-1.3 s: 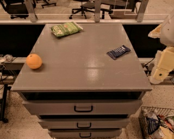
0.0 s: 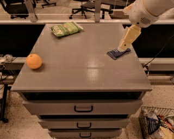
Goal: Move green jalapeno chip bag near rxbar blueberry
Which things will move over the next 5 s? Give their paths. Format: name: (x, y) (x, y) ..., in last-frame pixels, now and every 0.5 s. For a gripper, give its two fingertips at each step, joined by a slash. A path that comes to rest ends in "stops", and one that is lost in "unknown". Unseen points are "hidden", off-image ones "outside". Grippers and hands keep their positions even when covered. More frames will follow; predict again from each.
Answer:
green jalapeno chip bag: (66, 29) (66, 29) (66, 29) (66, 29) (66, 29) (66, 29) (66, 29) (66, 29) (66, 29) (65, 28) (66, 25)
robot gripper with yellow fingers: (121, 50)/(120, 47) (115, 49)/(115, 46) (104, 42)/(103, 39) (90, 33)/(89, 30) (76, 24)/(75, 21) (67, 27)/(67, 23) (61, 30)/(62, 26) (57, 34)/(59, 29) (59, 35)/(60, 29) (62, 34)/(63, 30) (67, 28)/(68, 26)

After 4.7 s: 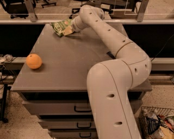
green jalapeno chip bag: (65, 27) (68, 25) (72, 23) (80, 26) (88, 31) (97, 37) (100, 39) (102, 41) stops
robot gripper with yellow fingers: (63, 34)/(64, 30) (70, 26)/(71, 24) (77, 21)/(78, 19) (85, 24)/(85, 21) (95, 29)/(95, 26) (104, 38)/(104, 36) (107, 42)/(107, 39) (108, 45)/(107, 40) (107, 47)/(107, 40) (115, 46)/(116, 41) (124, 45)/(125, 42)

